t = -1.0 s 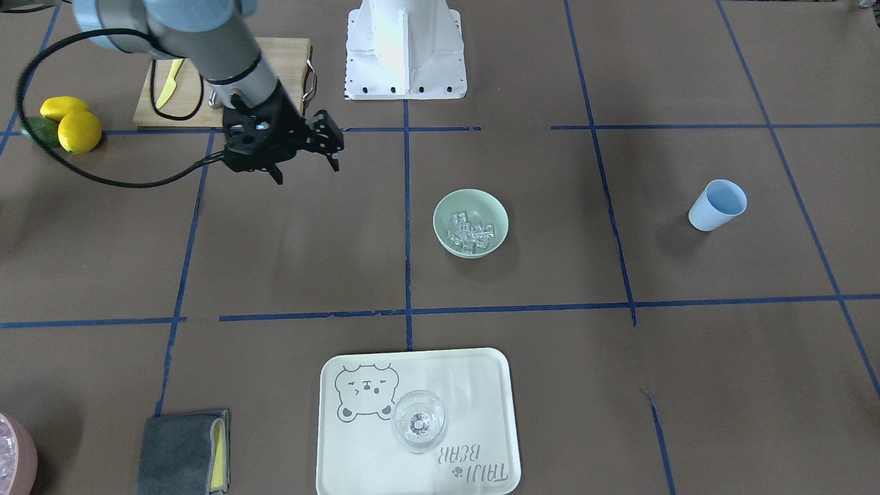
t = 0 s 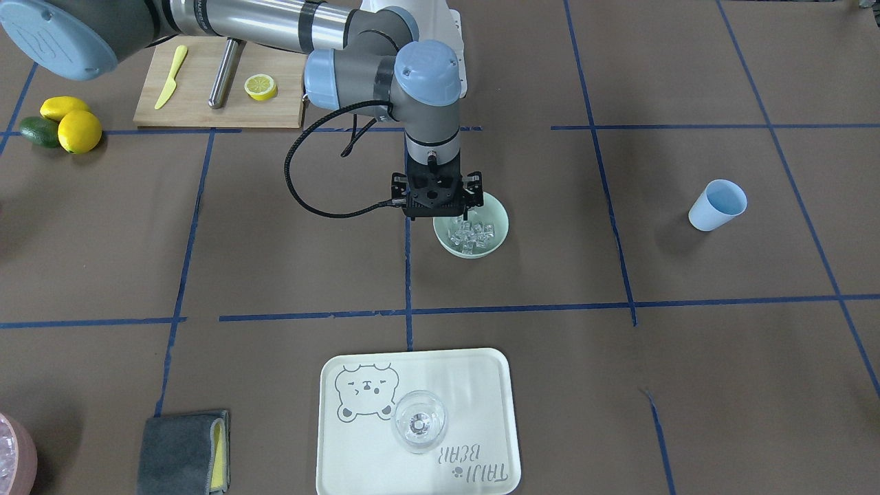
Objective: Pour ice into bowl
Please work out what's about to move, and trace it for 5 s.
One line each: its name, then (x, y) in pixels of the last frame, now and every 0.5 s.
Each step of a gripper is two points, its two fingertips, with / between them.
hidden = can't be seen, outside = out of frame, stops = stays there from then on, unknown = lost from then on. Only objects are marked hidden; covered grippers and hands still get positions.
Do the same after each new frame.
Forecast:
green bowl with ice: (470, 224) (470, 224) (448, 216) (424, 208) (399, 199) (316, 201) (224, 205) (140, 210) (126, 220) (112, 230) (107, 234)
robot's right gripper: (463, 219)/(415, 219) (457, 222)/(423, 222) (442, 225)/(434, 225) (434, 219)/(432, 219) (369, 203)/(367, 203) (268, 221)/(266, 221) (162, 228)/(160, 229) (81, 218)/(79, 219) (69, 237)/(67, 238) (74, 238)/(55, 244) (50, 231)/outside

